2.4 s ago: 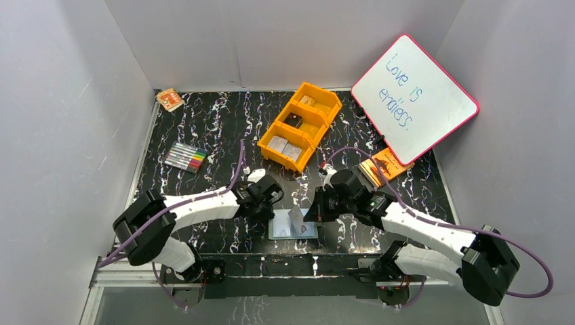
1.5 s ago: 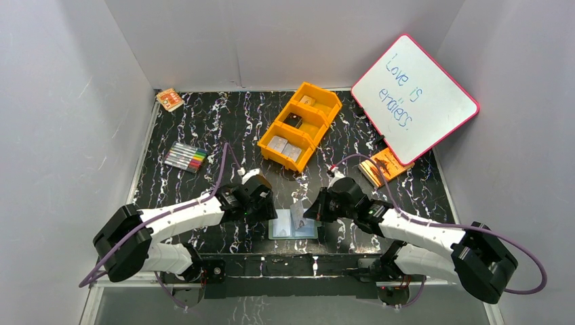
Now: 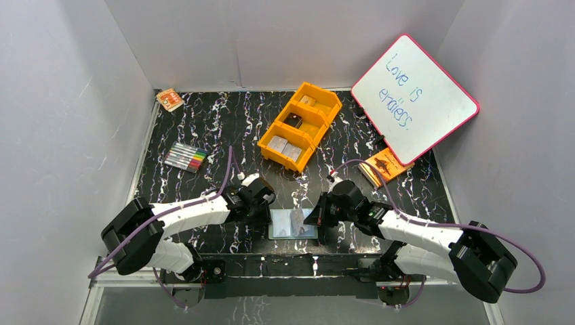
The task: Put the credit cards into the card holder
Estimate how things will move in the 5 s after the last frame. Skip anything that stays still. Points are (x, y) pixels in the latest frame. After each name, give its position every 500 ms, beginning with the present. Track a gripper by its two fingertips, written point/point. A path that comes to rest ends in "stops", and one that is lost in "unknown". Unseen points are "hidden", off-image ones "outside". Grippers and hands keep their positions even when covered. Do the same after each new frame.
silver credit card: (297, 220) (295, 221) (294, 222) (292, 223) (290, 224) (289, 224) (288, 224) (286, 224) stops
robot's right gripper: (305, 221)/(305, 221) (303, 223)/(303, 223) (302, 224)/(302, 224) (301, 222)/(301, 222) (298, 225)/(298, 225) (298, 222)/(298, 222) (297, 224)/(297, 224) (298, 224)/(298, 224) (290, 225)/(290, 225) (285, 219)/(296, 222) (304, 217)/(323, 216)

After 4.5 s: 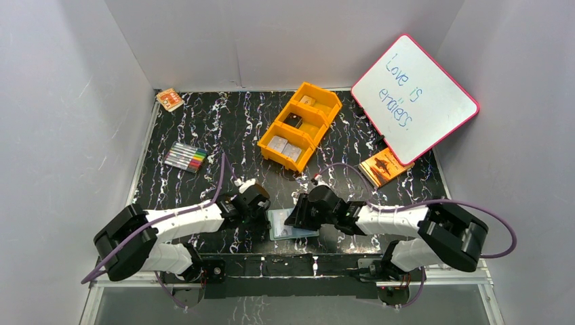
green card holder: (293, 224) (293, 224) (293, 224) (286, 224) (281, 224) (281, 226) (281, 229) (281, 225) stops
robot's left gripper: (267, 226)/(270, 226) (260, 226)/(264, 225) (256, 226)/(260, 225) (255, 230)/(258, 229) (264, 226)/(266, 226) (256, 227)/(259, 226) (247, 226)/(253, 224) (245, 221)/(260, 215) (255, 223)/(272, 218) (261, 223)/(267, 221) (260, 223)/(263, 223)
robot's right gripper: (286, 222)/(294, 224) (299, 213)/(318, 214) (315, 218)/(327, 218) (309, 210)/(309, 210) (278, 214)/(278, 214) (270, 221)/(272, 221) (265, 215)/(281, 213) (286, 221)/(287, 221) (280, 230)/(282, 229) (278, 227)/(286, 226) (287, 232)/(301, 232)

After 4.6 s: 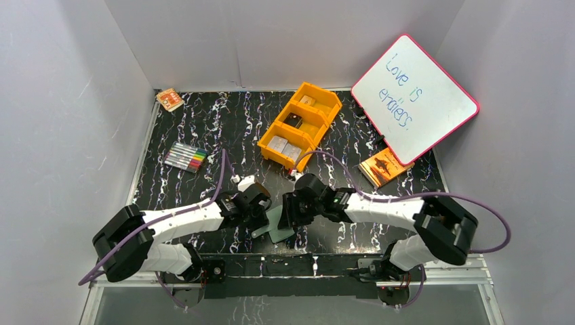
robot's left gripper: (262, 222)/(267, 221) (260, 223)/(263, 223) (248, 219)/(265, 214) (256, 219)/(274, 214) (254, 225)/(264, 222) (246, 222)/(263, 218) (259, 214)/(278, 210) (254, 221)/(272, 218) stops
robot's right gripper: (279, 226)/(287, 225) (287, 232)/(301, 232) (290, 229)/(303, 230) (290, 229)/(304, 230) (287, 227)/(300, 229) (289, 227)/(302, 229) (289, 227)/(301, 228) (289, 226)/(301, 227) (289, 228)/(302, 230) (283, 227)/(293, 231) (279, 229)/(286, 232)

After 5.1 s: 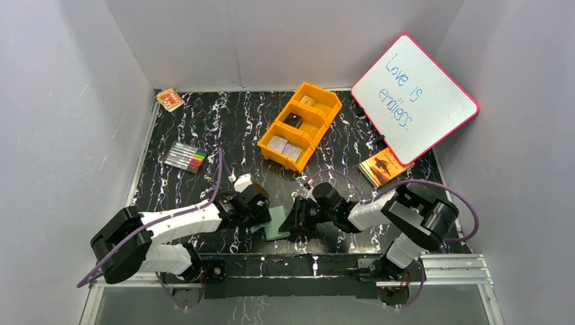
green card holder: (276, 223) (274, 222) (283, 201) (298, 146) (306, 109) (307, 102) (308, 102) (307, 102) (274, 129) (250, 161) (255, 179)
robot's left gripper: (255, 222)/(269, 218) (256, 222)/(269, 218) (248, 202)/(270, 194) (235, 145)/(259, 131) (251, 119)/(272, 106) (286, 122)/(309, 113) (291, 116)/(308, 107) (296, 111)/(299, 110) (244, 131)/(246, 130) (228, 180)/(230, 182) (246, 183)/(247, 186)
robot's right gripper: (279, 229)/(286, 232) (281, 230)/(281, 230) (291, 217)/(291, 217) (315, 153)/(315, 153) (320, 116)/(320, 116) (323, 112)/(323, 112) (323, 111)/(323, 111) (317, 117)/(322, 112) (289, 141)/(307, 118) (283, 181)/(286, 156) (277, 184)/(270, 167)

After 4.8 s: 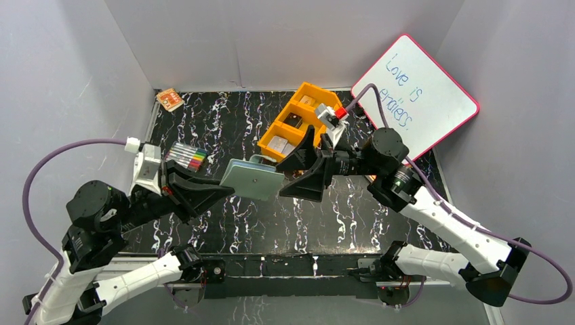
green card holder: (252, 180) (261, 178) (260, 171) (262, 167) (262, 164) (261, 161) (261, 161) (261, 161) (263, 160) (267, 156) (270, 156)
robot's left gripper: (234, 183)/(235, 187) (247, 182)/(247, 185) (260, 171)/(265, 196) (260, 162)/(263, 170) (256, 159)/(258, 161) (257, 161)/(260, 162) (257, 161)/(260, 163) (257, 161)/(260, 163) (257, 162)/(259, 163) (262, 157)/(265, 158) (266, 156)/(269, 157)
robot's right gripper: (279, 188)/(275, 167) (275, 179)/(272, 174) (274, 171)/(274, 171) (275, 168)/(275, 167) (291, 166)/(294, 154) (285, 150)/(292, 139) (283, 148)/(289, 140) (281, 146)/(285, 141) (282, 144)/(282, 144) (281, 141)/(281, 141) (283, 149)/(283, 149)

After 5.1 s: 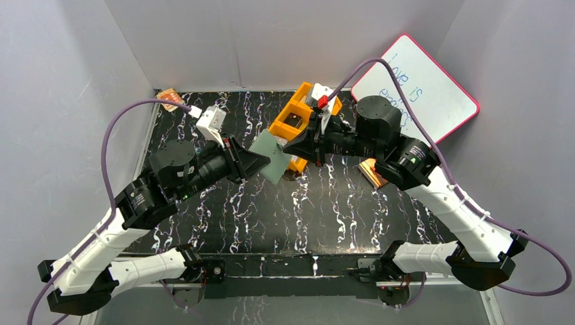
green card holder: (270, 156) (273, 156) (275, 155) (275, 155) (275, 155) (276, 156) (278, 157) (281, 162) (284, 163) (279, 159) (274, 154)
robot's left gripper: (266, 156)/(269, 157) (269, 156)/(272, 157) (271, 156)/(275, 156) (271, 155)/(274, 156) (272, 156)/(276, 157) (274, 156)/(277, 157) (278, 160)/(281, 161) (281, 165)/(284, 166) (285, 165)/(288, 167) (280, 164)/(283, 165) (273, 155)/(276, 156)
robot's right gripper: (283, 148)/(283, 148) (284, 151)/(284, 151) (283, 151)/(283, 151) (283, 153)/(283, 153) (282, 153)/(282, 153) (281, 153)/(281, 153) (283, 157)/(283, 157) (285, 162)/(285, 162) (286, 167)/(286, 167) (286, 172)/(288, 165) (292, 161)/(303, 144)

